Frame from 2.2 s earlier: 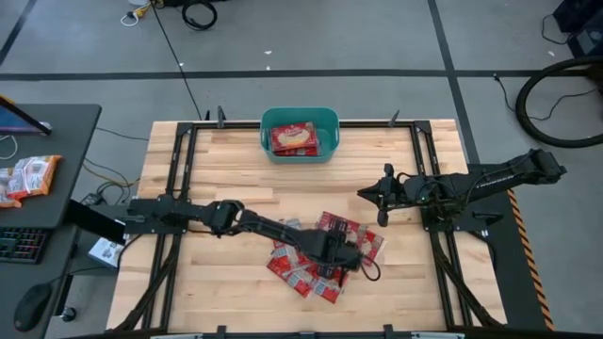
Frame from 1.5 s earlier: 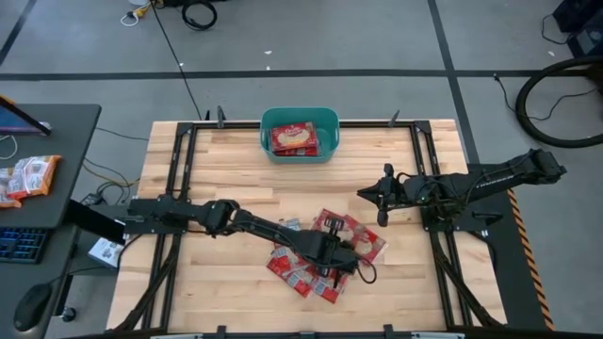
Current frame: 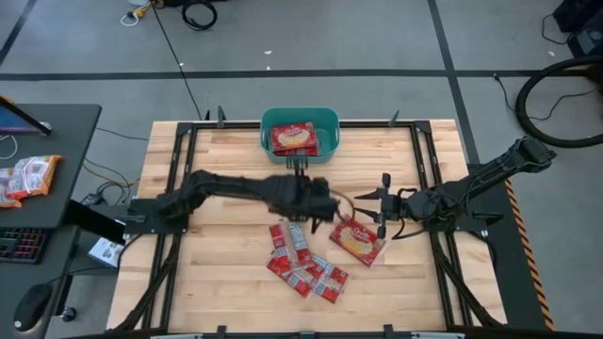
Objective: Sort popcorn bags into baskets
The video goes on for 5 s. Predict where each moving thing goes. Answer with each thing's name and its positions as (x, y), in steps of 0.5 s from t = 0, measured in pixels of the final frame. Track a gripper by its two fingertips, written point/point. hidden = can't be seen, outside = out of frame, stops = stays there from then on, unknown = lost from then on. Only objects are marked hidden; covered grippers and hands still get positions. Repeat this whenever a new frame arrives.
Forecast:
red popcorn bag: (300, 201) (301, 144) (295, 138) stops
robot's left gripper: (302, 179)/(302, 179) (307, 137)/(307, 137) (299, 118)/(299, 118) (294, 133)/(295, 137) (298, 156)/(299, 166) (303, 190)/(302, 197) (285, 207)/(285, 209) (285, 248)/(284, 256) (283, 251)/(277, 264) (286, 250)/(281, 259) (287, 252)/(287, 252)

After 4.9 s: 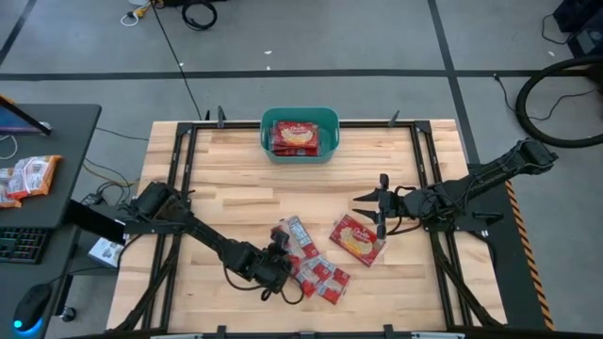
red popcorn bag: (295, 241) (299, 238) (305, 234) (315, 234) (322, 233) (327, 230) (331, 225) (326, 199) (308, 142) (302, 130) (295, 117)
red popcorn bag: (299, 270) (302, 267) (309, 266) (316, 269) (313, 276) (310, 280) stops
robot's left gripper: (287, 253)/(286, 254) (293, 243)/(293, 243) (304, 241)/(304, 241) (313, 244)/(313, 244) (315, 237)/(315, 244) (315, 226)/(317, 238) (317, 225)/(318, 232) (311, 211)/(312, 212) (301, 154)/(302, 155) (291, 136)/(292, 137) (287, 123)/(288, 124)
robot's right gripper: (352, 210)/(353, 200) (350, 224)/(349, 214) (338, 232)/(337, 221) (335, 239)/(333, 228) (331, 234)/(331, 233) (332, 232)/(332, 230) (333, 229)/(333, 225) (339, 212)/(340, 203) stops

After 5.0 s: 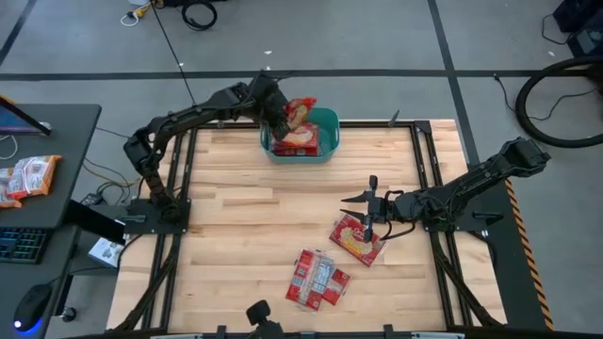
red popcorn bag: (295, 117) (294, 121) (294, 127) (295, 135) (298, 138) (298, 138) (295, 138) stops
robot's left gripper: (287, 123)/(288, 124) (286, 122)/(286, 124) (279, 131)/(279, 132) (278, 135)/(279, 136) (280, 135)/(280, 140) (285, 116)/(287, 126) (311, 137)/(311, 147) (298, 196)/(298, 206) (278, 205)/(279, 210) (275, 199)/(275, 203) (270, 210)/(269, 214)
robot's right gripper: (340, 209)/(341, 201) (339, 204)/(340, 195) (338, 206)/(339, 198) (338, 208)/(339, 200) (338, 210)/(338, 201) (338, 210)/(338, 201) (339, 211)/(339, 203) (346, 225)/(346, 217) (338, 232)/(338, 224) (330, 236)/(330, 229) (338, 247)/(341, 236)

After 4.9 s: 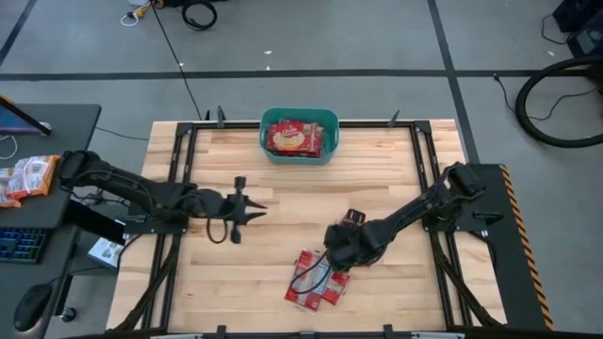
red popcorn bag: (357, 240) (358, 240) (359, 240) (357, 235) (337, 217) (308, 169) (294, 138) (293, 138) (295, 140) stops
robot's left gripper: (269, 208)/(269, 212) (271, 209)/(270, 213) (269, 212)/(269, 217) (248, 204)/(247, 208) (240, 202)/(240, 206) stops
robot's right gripper: (336, 243)/(339, 234) (343, 253)/(350, 239) (349, 250)/(353, 241) (352, 243)/(352, 243) (334, 218)/(334, 218) (296, 179)/(296, 179) (288, 136)/(288, 136) (296, 137)/(296, 135) (290, 141)/(290, 135) (281, 210)/(281, 202) (305, 255)/(307, 245)

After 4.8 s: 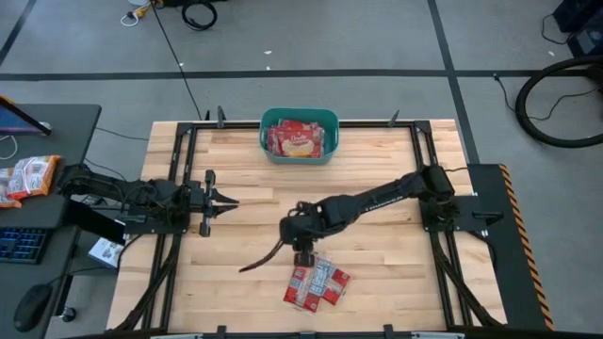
red popcorn bag: (308, 282) (308, 282) (307, 283) (304, 287) (304, 286) (302, 259) (315, 175) (334, 130) (321, 134) (311, 138) (304, 138)
robot's right gripper: (293, 244)/(293, 235) (316, 263)/(320, 252) (313, 270)/(317, 260) (316, 269)/(318, 263) (321, 267)/(321, 266) (318, 251)/(318, 251) (307, 184)/(307, 184) (324, 132)/(324, 132) (311, 127)/(311, 127) (285, 139)/(285, 138) (286, 144)/(289, 139)

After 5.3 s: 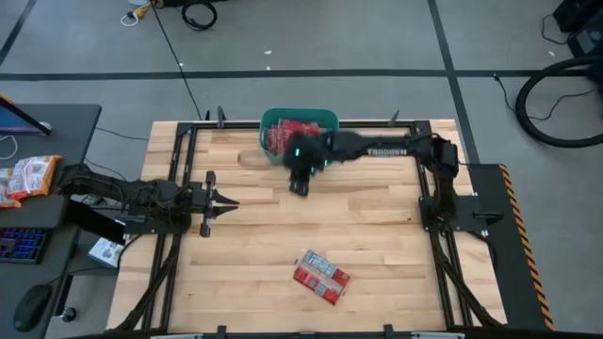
red popcorn bag: (321, 278) (321, 278) (322, 274) (324, 269) (327, 258) (334, 234) (334, 234) (336, 233) (332, 233) (313, 215) (296, 197)
robot's right gripper: (289, 181)/(291, 174) (303, 244)/(305, 235) (319, 263)/(321, 254) (322, 278)/(321, 268) (332, 248)/(332, 239) (324, 230)/(326, 221) (311, 234)/(315, 221) (321, 236)/(324, 224) (320, 235)/(320, 234) (300, 217)/(300, 217) (286, 169)/(286, 169)

